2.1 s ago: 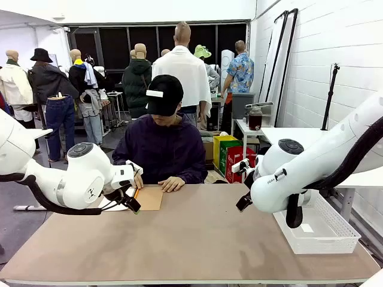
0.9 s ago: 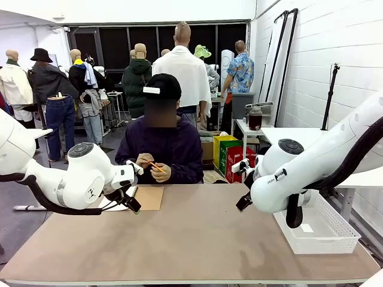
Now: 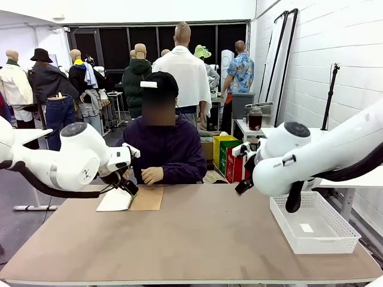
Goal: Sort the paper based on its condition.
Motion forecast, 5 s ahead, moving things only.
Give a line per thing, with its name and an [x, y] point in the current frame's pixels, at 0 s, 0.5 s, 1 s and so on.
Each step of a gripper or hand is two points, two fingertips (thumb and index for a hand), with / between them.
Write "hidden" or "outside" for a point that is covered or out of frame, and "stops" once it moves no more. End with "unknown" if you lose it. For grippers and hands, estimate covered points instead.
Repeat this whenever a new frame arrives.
orange pencil: [125, 174] [108, 176] [111, 188] [113, 190] [114, 190] [114, 190] [111, 190] [108, 190] stops
hand on the left: [128, 175]/[126, 178] [119, 187]/[123, 189] [120, 200]/[124, 200] [121, 202]/[126, 203] [121, 202]/[126, 203] [121, 202]/[125, 203] [119, 202]/[122, 204] [116, 202]/[120, 204] [117, 202]/[120, 204] [114, 201]/[117, 204] [113, 201]/[116, 204]
hand on the right: [142, 170]/[142, 175] [132, 185]/[128, 194] [134, 187]/[126, 202] stops
robot's left gripper: [137, 199]/[121, 190] [135, 180]/[118, 171] [132, 172]/[115, 164] stops
robot's right gripper: [255, 185]/[239, 195] [256, 166]/[240, 175] [254, 152]/[238, 161] stops

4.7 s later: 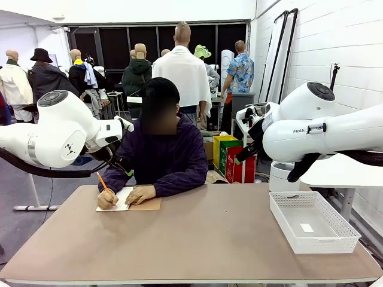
orange pencil: [106, 188] [107, 189] [107, 188] [105, 187] [102, 188] [102, 189] [101, 188] [99, 189] [97, 189] [96, 189] [95, 190]
hand on the left: [113, 201]/[116, 203] [113, 201]/[116, 204] [112, 202]/[114, 204] [109, 201]/[110, 204] [107, 200]/[109, 204] [107, 201]/[109, 204] [106, 200]/[107, 205] [104, 201]/[105, 205] [102, 201]/[103, 205] [100, 202]/[102, 205] [98, 202]/[100, 205]

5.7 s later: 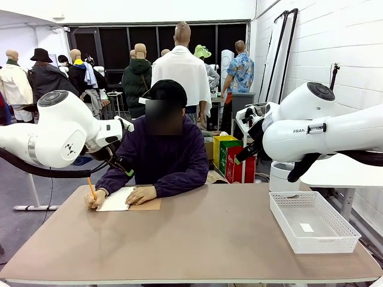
orange pencil: [93, 191] [121, 188] [149, 191] [173, 200] stops
white sheet of notebook paper: [116, 199] [116, 199] [116, 199] [116, 198] [118, 195] [120, 194] [122, 193] [127, 188] [132, 181] [139, 173] [141, 170]
hand on the left: [96, 202]/[98, 206] [114, 188]/[112, 195] [121, 188]/[123, 195] [125, 202]/[122, 210] [126, 200]/[122, 206] [129, 201]/[121, 208] [134, 199]/[129, 205] [146, 188]/[142, 194] [151, 177]/[150, 182] [154, 165]/[156, 170] [150, 160]/[153, 165]
hand on the right: [133, 189]/[126, 203] [137, 182]/[133, 192] [149, 188]/[152, 191] [168, 197]/[172, 199] [153, 193]/[154, 199] [141, 193]/[140, 202] [139, 194]/[138, 203] [140, 194]/[137, 203] [140, 194]/[137, 203] [140, 195]/[137, 203] [139, 191]/[136, 199]

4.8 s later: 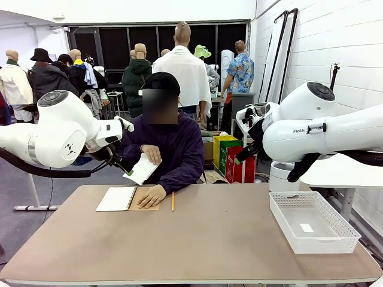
white sheet of notebook paper: [142, 169] [138, 172] [134, 175] [130, 178] [140, 175] [147, 172] [145, 168] [146, 161] [167, 168] [183, 171] [197, 172]
hand on the left: [156, 158]/[160, 163] [140, 163]/[143, 168] [123, 168]/[127, 172] [107, 173]/[110, 176] [108, 172]/[112, 176] [113, 172]/[118, 176] [134, 170]/[142, 174] [140, 165]/[148, 169] [145, 171]/[146, 177] stops
hand on the right: [140, 195]/[137, 203] [138, 186]/[135, 192] [137, 177]/[134, 181] [135, 168]/[132, 170] [148, 169]/[144, 172] [157, 169]/[154, 172] [157, 168]/[153, 171] [159, 167]/[155, 171] [176, 169]/[173, 174] [188, 170]/[186, 176] [198, 171]/[195, 178]

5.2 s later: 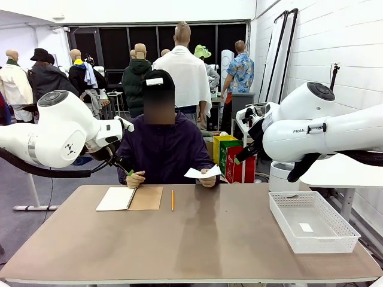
white sheet of notebook paper: [202, 172] [203, 174] [204, 179] [206, 178] [207, 178] [208, 179] stops
hand on the right: [202, 172]/[199, 179] [202, 173]/[199, 181] [202, 177]/[200, 185] [202, 177]/[201, 185] [203, 177]/[202, 185] [203, 178]/[202, 186] stops
robot's right gripper: [254, 152]/[237, 161] [257, 158]/[239, 166] [256, 176]/[236, 172] [255, 178]/[235, 172] [254, 181]/[233, 174] [245, 187]/[228, 173] [237, 188]/[224, 170] [229, 189]/[218, 171] [224, 187]/[217, 176] [220, 181]/[219, 180] [219, 179]/[219, 179]

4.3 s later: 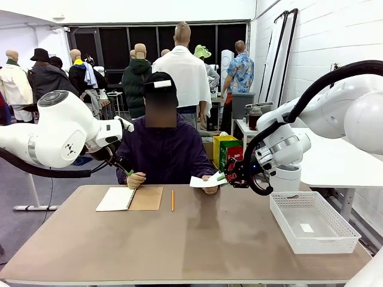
orange pencil: [173, 201] [173, 201] [173, 201] [150, 192] [127, 183] [109, 177] [110, 183] [111, 189] [110, 190] stops
white sheet of notebook paper: [209, 180] [209, 181] [211, 182] [234, 184] [257, 187] [276, 189] [282, 193] [288, 198] [295, 205] [299, 215] [302, 223]
hand on the left: [145, 174]/[145, 179] [145, 174]/[145, 179] [145, 174]/[145, 179] [132, 176]/[133, 181] [119, 179]/[121, 183] [110, 182]/[113, 186] [114, 190]/[117, 193] [118, 199]/[122, 201] [118, 201]/[122, 203] [117, 201]/[120, 204] [116, 201]/[118, 203]
hand on the right: [203, 179]/[202, 187] [203, 179]/[202, 188] [193, 179]/[196, 188] [174, 183]/[177, 192] [155, 187]/[157, 195] [139, 191]/[140, 198] [137, 190]/[134, 200] [134, 190]/[128, 203] stops
robot's right gripper: [222, 184]/[219, 179] [219, 179]/[219, 179] [220, 174]/[220, 174] [248, 170]/[248, 170] [279, 177]/[279, 177] [280, 177]/[280, 177] [288, 182]/[288, 182] [297, 188]/[297, 188] [304, 198]/[304, 198] [309, 209]/[309, 209] [308, 216]/[307, 216]

